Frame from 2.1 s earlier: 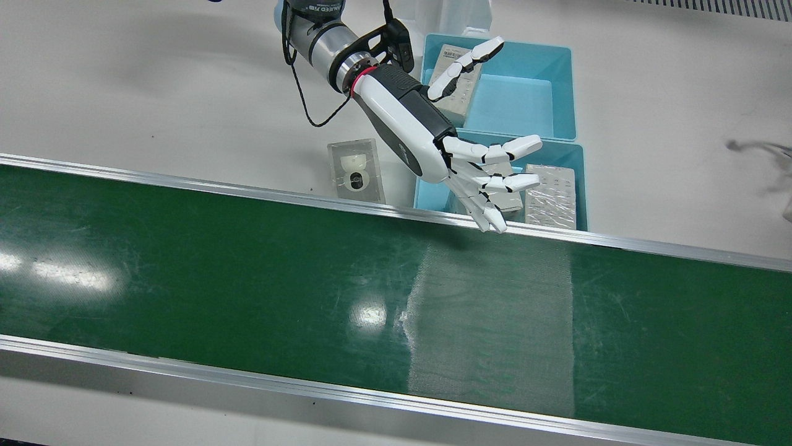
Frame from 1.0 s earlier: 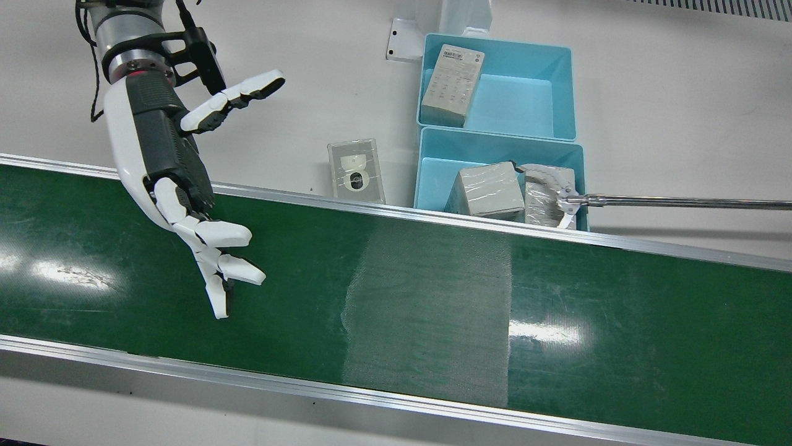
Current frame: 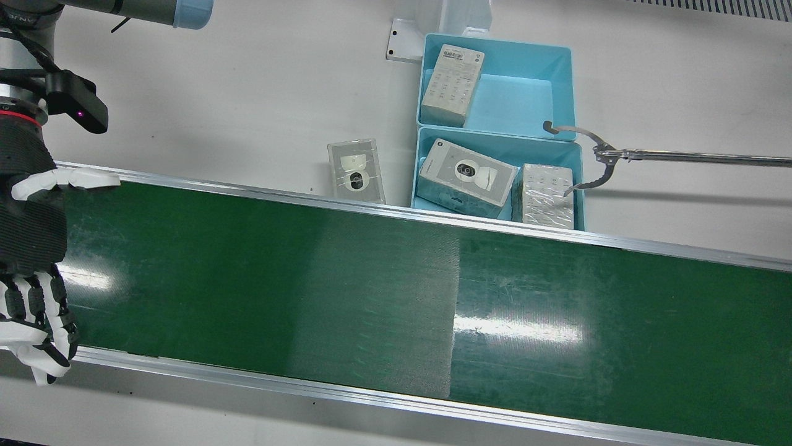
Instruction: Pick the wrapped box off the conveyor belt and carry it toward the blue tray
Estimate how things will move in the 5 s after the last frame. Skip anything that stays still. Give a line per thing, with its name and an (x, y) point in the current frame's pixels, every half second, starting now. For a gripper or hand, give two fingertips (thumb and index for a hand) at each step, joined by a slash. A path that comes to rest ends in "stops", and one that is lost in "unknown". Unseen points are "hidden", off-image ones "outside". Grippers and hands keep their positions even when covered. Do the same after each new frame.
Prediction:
large white wrapped box: hidden (790, 368) (788, 367) (779, 362) (765, 357) (749, 351) (728, 346) (703, 342) (675, 337) (641, 332) (607, 327)
wrapped box with product picture: (465, 180) (467, 181) (602, 128) hidden hidden hidden hidden hidden hidden hidden hidden
shiny wrapped patterned box: (544, 198) (543, 198) (556, 200) (567, 202) stops
blue plastic tray: (497, 181) (497, 181) (511, 183) (521, 185) stops
long metal grabber: (547, 125)/(566, 193) (497, 145)/(493, 205) (610, 99)/(607, 151) outside outside outside outside outside (701, 179)/(707, 186) (585, 125)/(585, 140) (470, 71)/(462, 94)
five-fingered robot hand: (120, 181)/(46, 336) (204, 206)/(140, 365) (247, 204)/(180, 382) (261, 187)/(198, 368) (274, 173)/(230, 337) (287, 164)/(257, 314) (299, 165)/(273, 309) (301, 165)/(278, 307) stops

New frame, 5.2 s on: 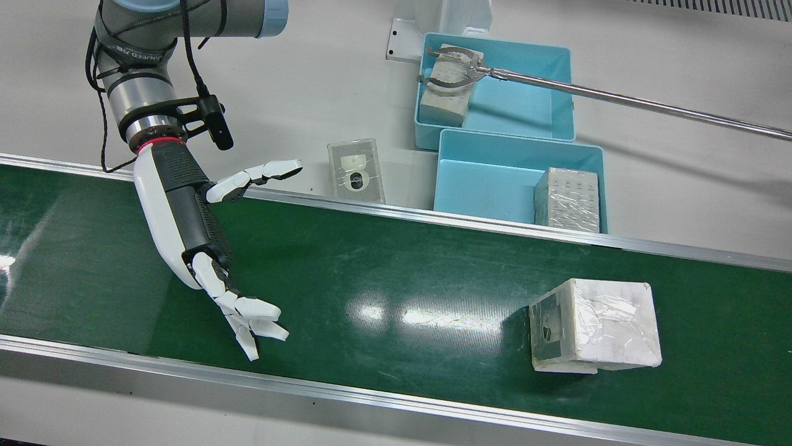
large white wrapped box: (595, 326) (564, 321) (531, 317) (496, 312) (463, 307) (429, 302) (396, 298) (367, 290) (347, 274) (327, 258) (346, 222)
white box with printed text: (452, 85) (452, 85) (451, 85) (455, 88) (466, 96) (487, 90) (525, 56) (552, 32) hidden hidden hidden
long metal grabber: (429, 52)/(420, 78) (429, 58)/(430, 72) (432, 58)/(436, 65) (450, 49)/(450, 63) (490, 34)/(483, 74) (519, 20)/(510, 74) (528, 11)/(524, 52) (551, 14)/(550, 50) (606, 48)/(602, 92) (661, 81)/(653, 134) (691, 99)/(681, 156)
five-fingered robot hand: (302, 165)/(280, 312) (302, 172)/(276, 322) (302, 180)/(276, 331) (305, 188)/(281, 338) (314, 192)/(291, 342) (322, 197)/(301, 344) (330, 201)/(310, 343) (335, 203)/(316, 337) (332, 203)/(315, 320) (330, 202)/(314, 303) (352, 173)/(346, 262)

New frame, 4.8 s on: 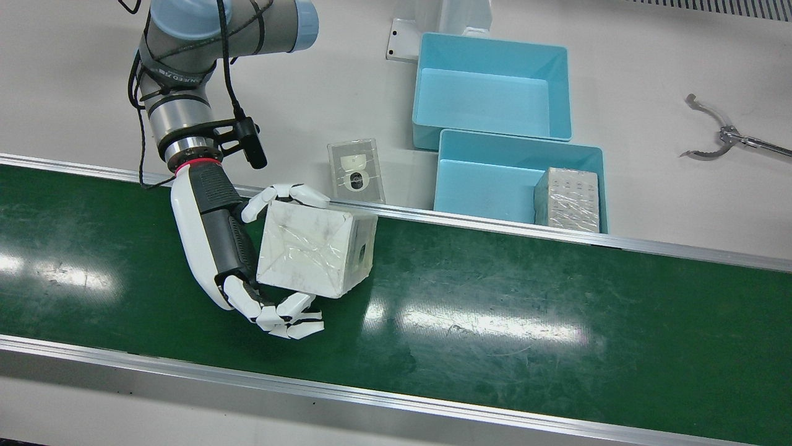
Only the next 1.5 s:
large white wrapped box: (317, 249) (380, 191) (443, 133) (496, 84)
five-fingered robot hand: (329, 202)/(313, 294) (379, 140)/(385, 225) (429, 78)/(457, 157) (471, 26)/(517, 99)

